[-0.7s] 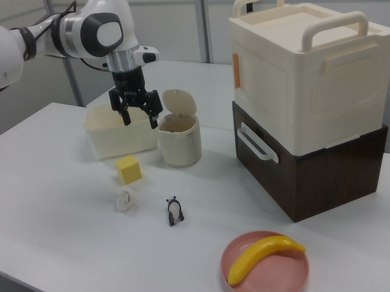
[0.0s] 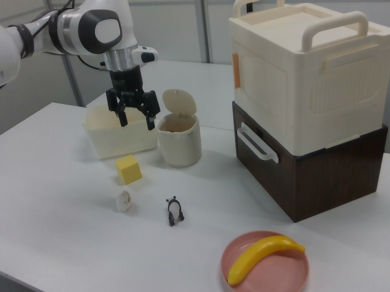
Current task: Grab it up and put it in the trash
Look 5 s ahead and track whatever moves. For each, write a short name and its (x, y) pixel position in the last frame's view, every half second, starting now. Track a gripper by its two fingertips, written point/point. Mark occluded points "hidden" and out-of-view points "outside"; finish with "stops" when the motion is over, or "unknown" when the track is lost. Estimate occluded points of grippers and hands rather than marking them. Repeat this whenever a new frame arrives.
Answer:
crumpled white paper ball: (124, 201) (124, 201) (124, 201) (124, 201) (123, 201) (122, 201) (120, 201) (135, 164) (159, 122) (175, 105) hidden
gripper: (152, 129)/(127, 126) (152, 128)/(126, 126) (151, 130)/(125, 127) (135, 164)/(107, 163) (131, 188)/(103, 187) (131, 199)/(107, 198) (129, 203)/(111, 203) (134, 168)/(129, 168) (166, 110)/(160, 111) (185, 105)/(168, 104) (179, 118)/(157, 116)

